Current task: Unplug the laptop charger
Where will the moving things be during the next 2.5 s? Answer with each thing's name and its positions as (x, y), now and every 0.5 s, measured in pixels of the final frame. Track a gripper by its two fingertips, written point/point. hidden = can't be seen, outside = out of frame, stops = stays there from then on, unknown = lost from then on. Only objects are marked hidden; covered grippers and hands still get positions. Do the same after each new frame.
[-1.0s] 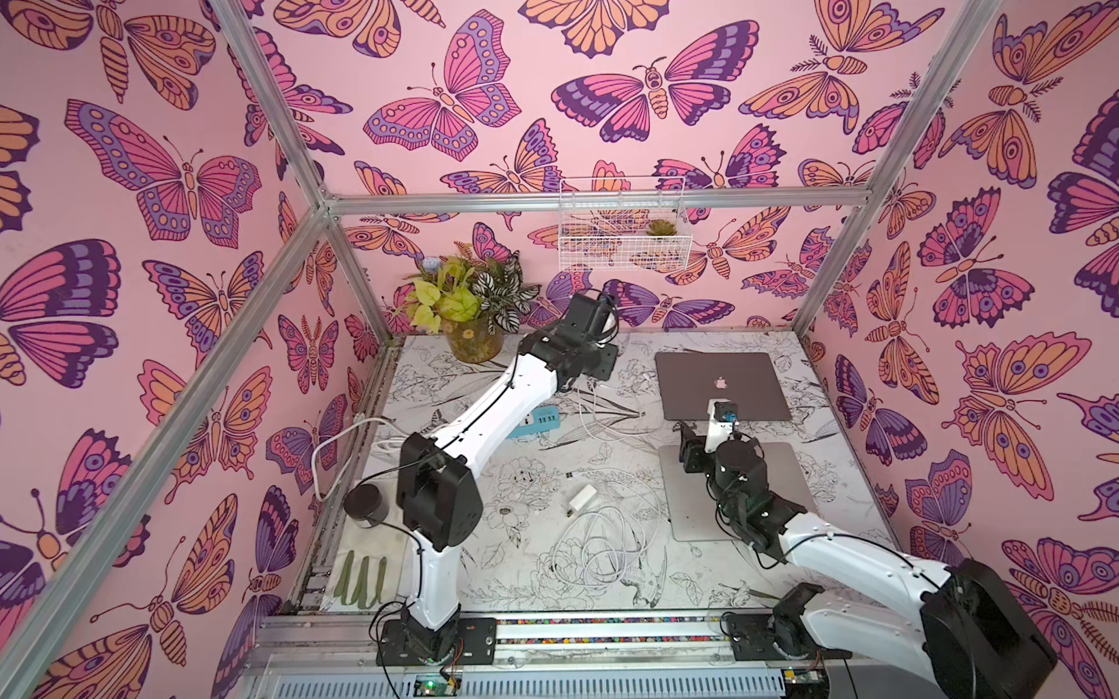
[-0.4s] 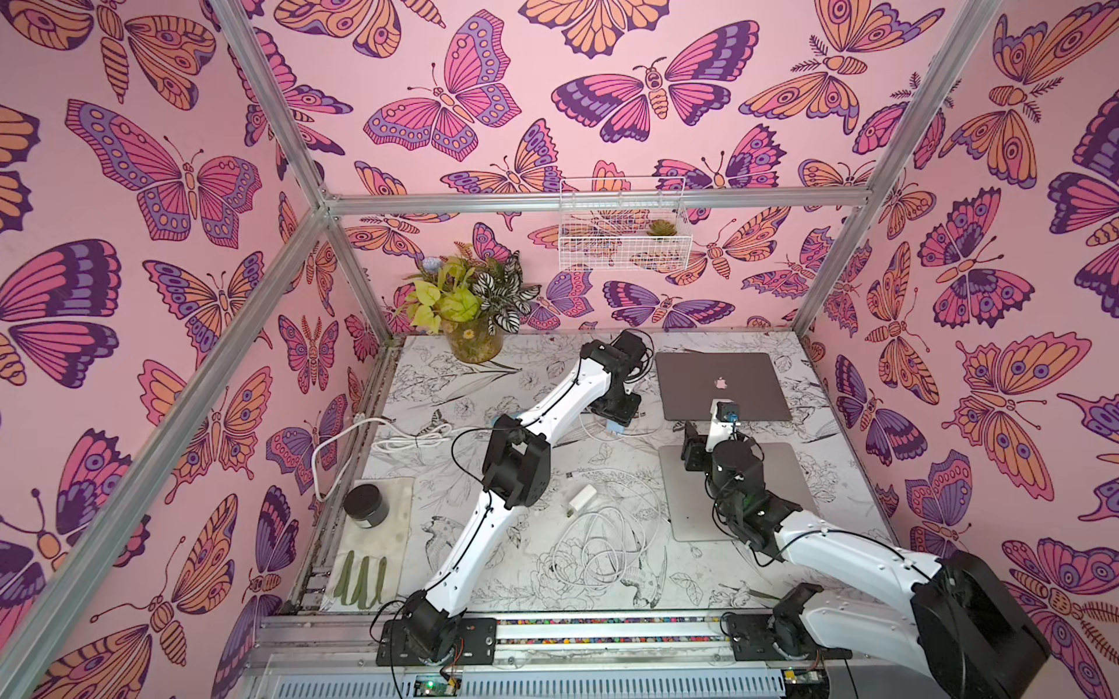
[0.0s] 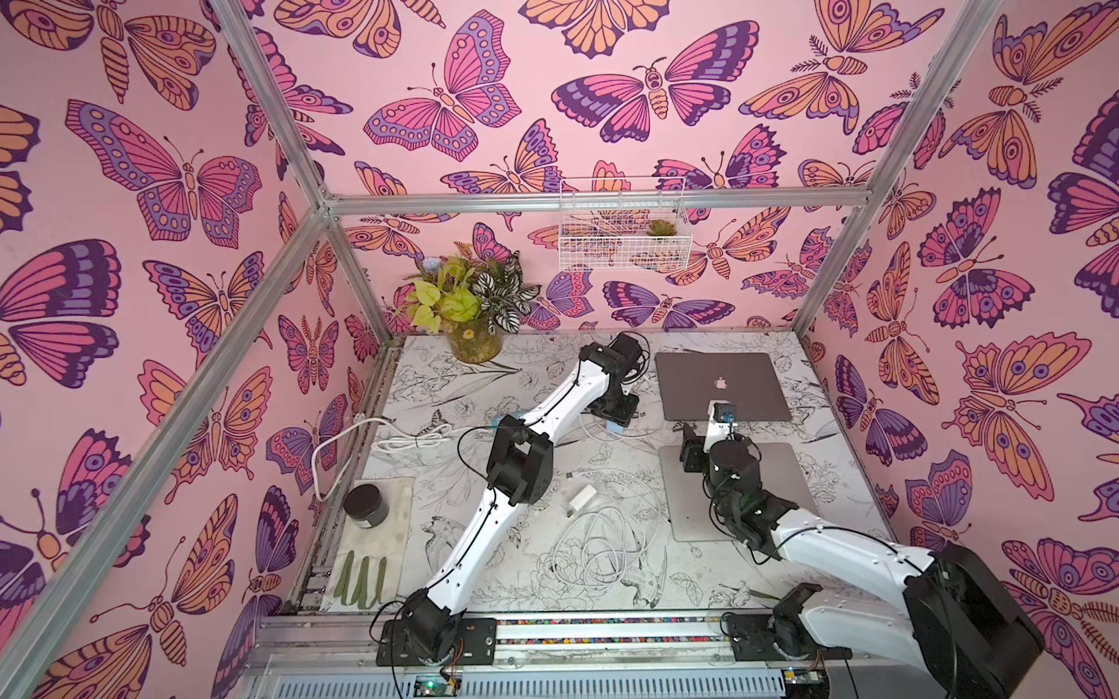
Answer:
left gripper: (607, 419)/(628, 425) (605, 412)/(628, 421) (519, 397)/(558, 402) (421, 446)/(476, 446) (435, 454)/(487, 455) (422, 433)/(478, 432)
right gripper: (685, 425)/(733, 432) (682, 428)/(731, 433) (708, 411)/(766, 416) (733, 435)/(792, 442) (729, 432)/(781, 434) (727, 425)/(778, 425)

